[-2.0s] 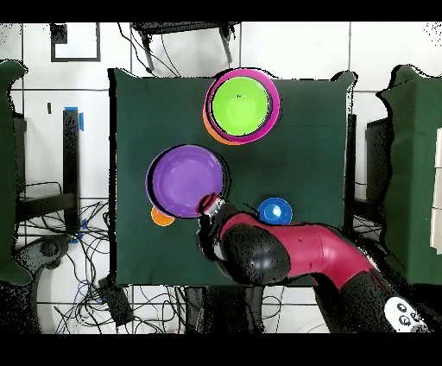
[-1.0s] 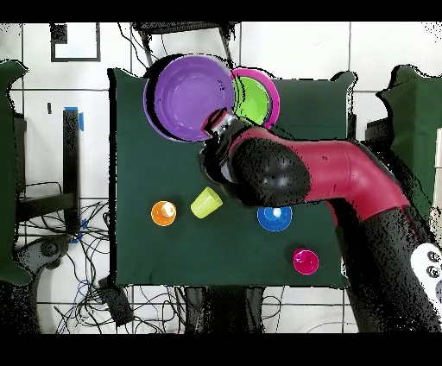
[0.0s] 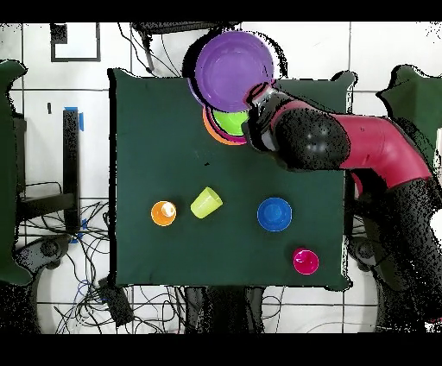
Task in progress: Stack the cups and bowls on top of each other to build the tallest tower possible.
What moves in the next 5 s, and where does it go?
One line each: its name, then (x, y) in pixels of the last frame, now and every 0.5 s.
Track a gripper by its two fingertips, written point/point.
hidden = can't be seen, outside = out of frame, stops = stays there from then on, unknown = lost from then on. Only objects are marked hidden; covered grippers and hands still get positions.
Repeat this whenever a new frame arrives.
purple bowl: (233, 72) (236, 83) (238, 92) (240, 101) (243, 107) stops
gripper: (258, 95)/(258, 95) (260, 104)/(260, 104) (262, 114)/(262, 114) (261, 117)/(261, 117) (258, 110)/(267, 121) (269, 107)/(276, 119) (276, 112)/(283, 124) (264, 116)/(272, 127) (254, 111)/(262, 122) stops

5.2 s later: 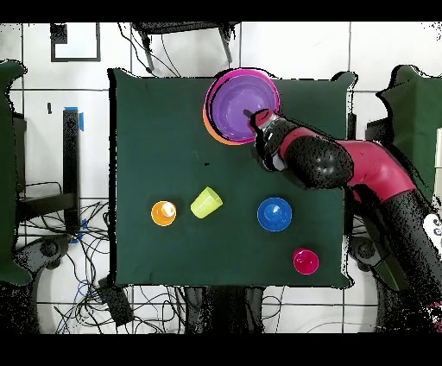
gripper: (250, 112)/(259, 122) (248, 114)/(256, 124) (248, 117)/(255, 127) (248, 117)/(256, 127) (248, 117)/(256, 127) (248, 117)/(256, 128) (245, 120)/(253, 130) (244, 120)/(252, 130) (250, 116)/(258, 127) (250, 117)/(259, 128) (238, 141)/(246, 151)

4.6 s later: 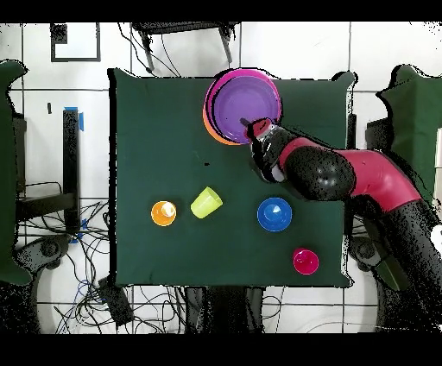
gripper: (248, 120)/(257, 131) (236, 144)/(243, 154) (217, 159)/(225, 169) (208, 165)/(215, 174) (205, 166)/(211, 175) (210, 160)/(217, 169) (217, 154)/(223, 163) (219, 154)/(226, 162) (215, 155)/(223, 163) (212, 157)/(219, 165) (210, 159)/(217, 167)

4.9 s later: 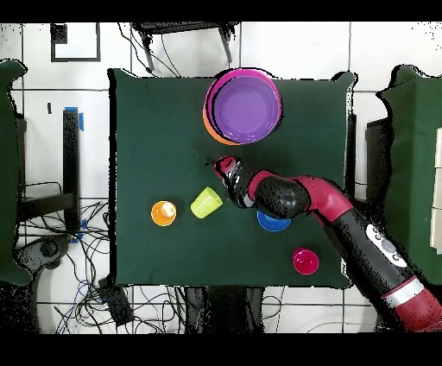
lime green cup: (207, 202) (207, 202) (207, 202) (207, 202) (207, 202) (206, 204) (203, 207) (203, 209) (201, 212) (205, 214) (220, 216)
gripper: (210, 159)/(217, 167) (212, 165)/(219, 173) (217, 169)/(224, 177) (214, 173)/(221, 181) (206, 180)/(213, 187) (203, 185)/(209, 193) (200, 190)/(206, 197) (201, 195)/(207, 202) (198, 200)/(201, 203) (199, 204)/(199, 204) (214, 211)/(214, 211)

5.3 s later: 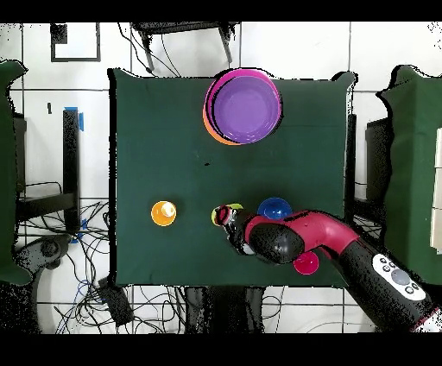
lime green cup: (227, 215) (220, 206) (213, 216) (216, 216) (222, 214) (222, 214) (222, 216) (224, 220) (227, 227) (229, 230) (242, 227)
gripper: (220, 210)/(220, 210) (208, 201)/(208, 201) (198, 214)/(198, 214) (206, 210)/(206, 210) (214, 209)/(214, 209) (212, 209)/(212, 209) (212, 210)/(214, 211) (210, 215)/(221, 220) (214, 225)/(224, 231) (216, 224)/(226, 230) (212, 218)/(223, 224)

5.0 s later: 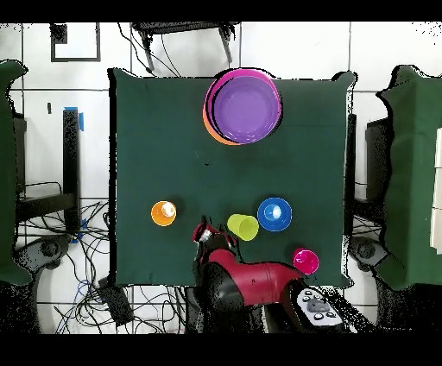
lime green cup: (243, 227) (255, 240) (254, 244) (255, 242) stops
gripper: (210, 217)/(221, 223) (206, 217)/(217, 223) (199, 217)/(210, 223) (191, 216)/(202, 222) (182, 212)/(193, 219) (177, 211)/(188, 218) (177, 205)/(188, 212) (174, 200)/(184, 208) (171, 197)/(181, 204) (170, 200)/(180, 207) (171, 201)/(181, 209)

